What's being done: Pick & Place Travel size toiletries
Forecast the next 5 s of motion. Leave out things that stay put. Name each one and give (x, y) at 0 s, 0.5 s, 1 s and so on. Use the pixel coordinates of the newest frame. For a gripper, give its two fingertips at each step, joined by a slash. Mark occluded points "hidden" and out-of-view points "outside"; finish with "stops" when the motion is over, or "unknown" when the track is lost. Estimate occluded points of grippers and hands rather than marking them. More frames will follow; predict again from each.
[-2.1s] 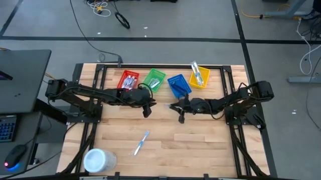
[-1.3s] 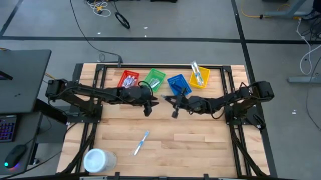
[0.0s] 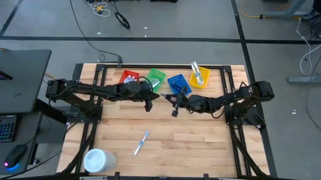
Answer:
wrapped blue and white toothbrush: (140, 143) (140, 143) (140, 143) (140, 143) (140, 143) (140, 143) (140, 143) (140, 143) (140, 143) (144, 128) (147, 112)
small white toiletry tube: (162, 95) hidden hidden (131, 84) stops
robot's left gripper: (159, 96)/(159, 96) (155, 90)/(155, 90) (151, 78)/(151, 78) (154, 76)/(154, 76) (152, 84)/(153, 85) (160, 86)/(162, 89) (156, 114)/(157, 118) (148, 132)/(150, 137) (142, 133)/(146, 139) (143, 134)/(145, 137) (150, 117)/(151, 118)
robot's right gripper: (165, 97)/(166, 95) (165, 96)/(167, 92) (165, 95)/(167, 91) (166, 95)/(168, 91) (169, 98)/(171, 94) (168, 104)/(169, 100) (168, 107)/(169, 102) stops

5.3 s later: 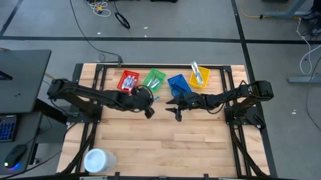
wrapped blue and white toothbrush: (149, 102) (161, 98) (164, 98) (164, 96) (176, 88) (188, 80) (198, 74) (199, 74) (201, 73) stops
robot's left gripper: (153, 101)/(154, 101) (164, 98)/(164, 98) (165, 96)/(165, 97) (165, 96)/(165, 97) (162, 92)/(163, 96) (162, 91)/(163, 95) (162, 90)/(164, 95) (162, 91)/(163, 95) (152, 84)/(154, 88) (122, 80)/(122, 80) (114, 88)/(114, 89)
robot's right gripper: (166, 109)/(167, 103) (162, 105)/(162, 99) (159, 102)/(159, 97) (159, 97)/(159, 96) (166, 90)/(166, 90) (194, 70)/(194, 69) (197, 72)/(198, 72) (199, 73)/(202, 72) (199, 70)/(202, 68) (199, 77)/(199, 76) (202, 93)/(202, 93)

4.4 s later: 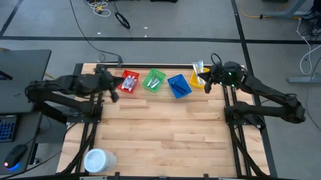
robot's left gripper: (126, 78)/(127, 80) (116, 87)/(116, 87) (115, 94)/(115, 95) (120, 100)/(120, 100) (122, 102)/(122, 103) stops
robot's right gripper: (198, 74)/(198, 74) (203, 90)/(203, 89) (205, 97)/(205, 97) (206, 100)/(206, 100) (203, 102)/(203, 102) (203, 99)/(203, 99) (202, 99)/(202, 99) (201, 98)/(201, 98) stops

